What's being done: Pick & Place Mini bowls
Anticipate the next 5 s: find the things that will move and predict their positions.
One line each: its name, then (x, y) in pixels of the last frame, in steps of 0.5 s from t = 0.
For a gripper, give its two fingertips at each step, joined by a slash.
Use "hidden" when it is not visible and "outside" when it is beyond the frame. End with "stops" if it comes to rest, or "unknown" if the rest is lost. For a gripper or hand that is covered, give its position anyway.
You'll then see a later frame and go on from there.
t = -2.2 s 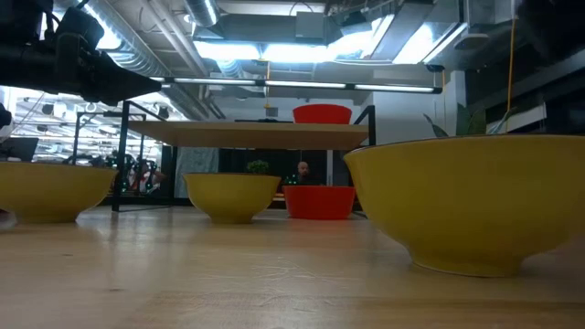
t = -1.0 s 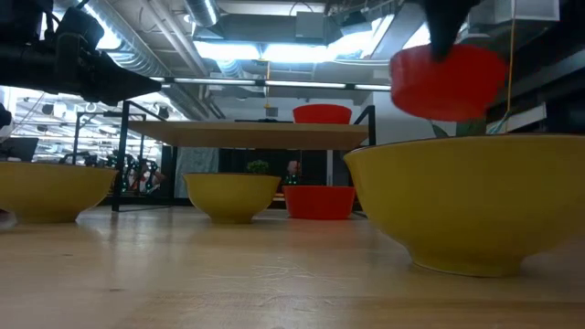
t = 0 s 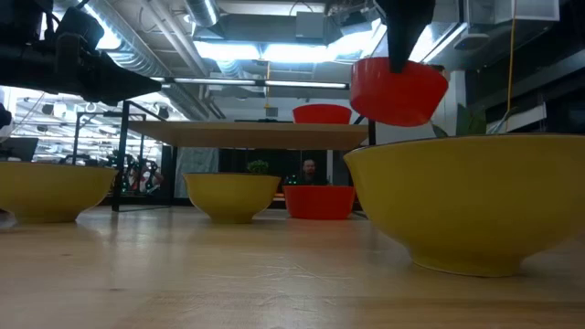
small red bowl: (398, 91) (366, 33) (334, 0) (332, 5) (335, 31) (337, 51) (338, 68) (335, 75) (330, 86) (327, 91) (326, 96)
robot's right gripper: (391, 76)/(391, 76) (360, 5)/(360, 5) outside (330, 1)/(330, 1) (337, 33)/(337, 33) (338, 55)/(338, 55) (337, 58)/(337, 58) (338, 68)/(338, 68) (333, 80)/(333, 80) (332, 85)/(332, 85) (332, 94)/(332, 94)

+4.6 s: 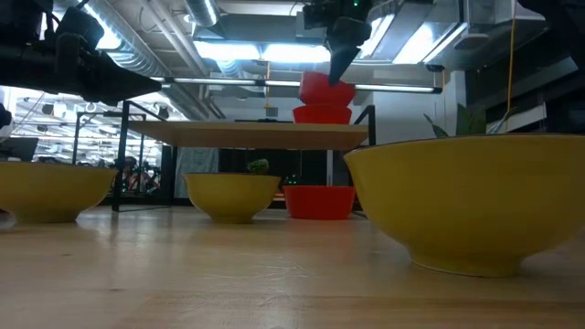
small red bowl: (326, 91) (326, 97) (326, 97) (325, 97) (325, 112) stops
robot's right gripper: (331, 87)/(331, 87) (332, 94)/(332, 94) (333, 94)/(333, 94) (333, 94)/(333, 94) (332, 94)/(331, 93) (332, 93)/(331, 93) (325, 86)/(325, 87) (318, 63)/(319, 67) (325, 17)/(324, 29) (396, 101)/(392, 109) (352, 162)/(353, 156)

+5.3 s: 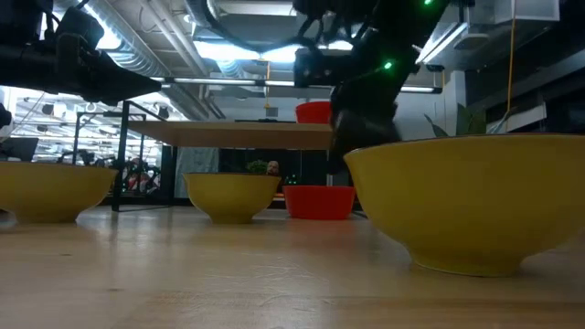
small red bowl: (319, 202) (319, 202) (319, 202) (319, 202) (319, 202) (319, 202) (319, 202) (318, 202) (326, 199) (323, 201) (317, 186)
yellow bowl: (232, 196) (232, 196) (232, 196) (232, 196) (232, 196) (232, 196) (232, 196) (232, 196) (232, 196) (232, 196) (212, 196)
robot's right gripper: (322, 171)/(324, 165) (311, 175)/(313, 169) (288, 170)/(290, 166) (280, 173)/(281, 169) (297, 185)/(296, 182) (286, 175)/(286, 171) (308, 181)/(310, 176) (317, 195)/(319, 191) (320, 202)/(320, 201) (314, 204)/(314, 204) (303, 179)/(303, 179)

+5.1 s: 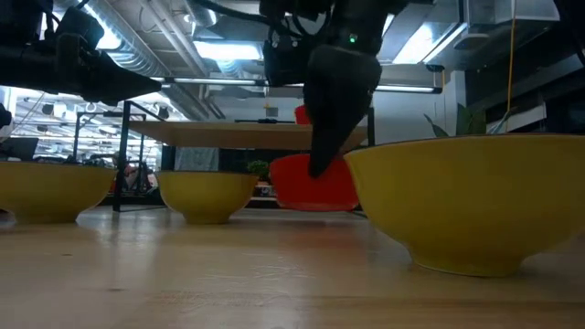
small red bowl: (316, 182) (308, 154) (282, 104) (254, 35) (238, 5) (223, 1) (222, 0) (235, 5) (266, 30) (293, 51) (316, 64)
robot's right gripper: (308, 175)/(308, 175) (303, 140)/(303, 141) (271, 50)/(271, 50) outside outside outside outside outside (260, 21)/(260, 21) (290, 49)/(290, 49) (308, 62)/(308, 62)

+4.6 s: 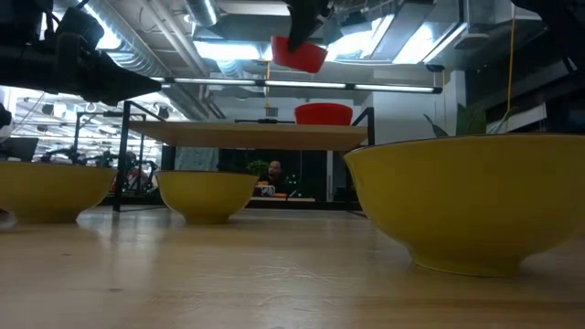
small red bowl: (298, 55) (320, 67) (342, 77) (344, 79) (353, 79) (367, 69) (352, 50) (332, 64) (321, 72) (321, 90) (324, 93)
robot's right gripper: (292, 52)/(293, 52) (315, 66)/(315, 66) (336, 78)/(336, 78) (336, 78)/(336, 78) (345, 78)/(346, 78) (357, 66)/(357, 66) (347, 33)/(347, 33) (326, 54)/(326, 54) (318, 62)/(318, 62) (316, 84)/(316, 84) (321, 88)/(321, 88)

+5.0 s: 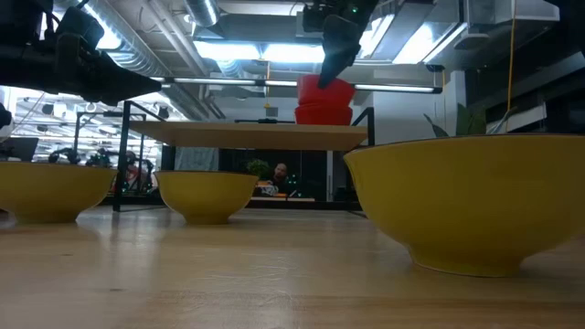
small red bowl: (324, 93) (324, 93) (324, 93) (324, 93) (326, 94) (324, 103) (324, 103) (324, 103) (324, 106) (324, 110) (324, 112)
robot's right gripper: (321, 88)/(321, 88) (322, 88)/(322, 88) (319, 87)/(319, 87) (320, 87)/(320, 87) (321, 88)/(321, 88) (322, 89)/(325, 90) (314, 59)/(316, 62) (325, 84)/(325, 84) (322, 79)/(322, 79) (321, 93)/(321, 93) (357, 93)/(357, 93)

